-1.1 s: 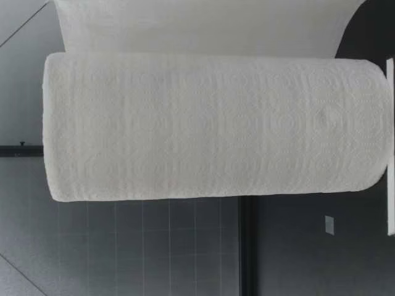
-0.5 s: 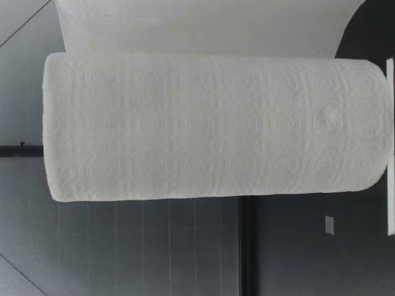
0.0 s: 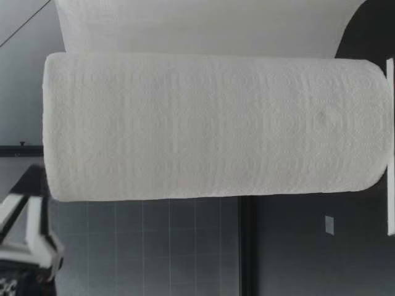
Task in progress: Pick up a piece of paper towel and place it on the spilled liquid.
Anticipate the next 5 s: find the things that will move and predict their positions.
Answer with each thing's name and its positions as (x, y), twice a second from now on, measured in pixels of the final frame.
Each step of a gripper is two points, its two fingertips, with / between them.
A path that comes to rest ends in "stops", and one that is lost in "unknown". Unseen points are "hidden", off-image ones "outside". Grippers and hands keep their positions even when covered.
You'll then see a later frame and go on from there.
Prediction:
white paper towel sheet: (204, 26) (204, 26) (204, 27) (204, 27) (204, 28) (209, 28) (223, 28) (296, 26) hidden hidden (250, 5)
left gripper: (33, 165)/(44, 166) (37, 165)/(48, 167) (42, 165)/(51, 167) (46, 165)/(54, 167) (47, 166)/(55, 169) (49, 166)/(57, 169) (51, 165)/(60, 169) (54, 164)/(62, 168) (54, 163)/(63, 168) (54, 162)/(63, 166) (54, 160)/(63, 164)
right gripper: outside outside outside (99, 4)/(131, 15) (88, 27)/(130, 29) (82, 41)/(128, 38) outside outside outside outside outside

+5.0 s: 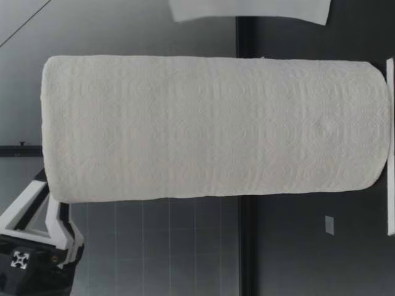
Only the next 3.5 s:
white paper towel sheet: (250, 5) (262, 22) (268, 32) (283, 34) (287, 34) stops
right gripper: outside (138, 20)/(225, 22) (151, 45)/(232, 44) (150, 44)/(230, 43) (112, 26)/(193, 15) outside outside outside

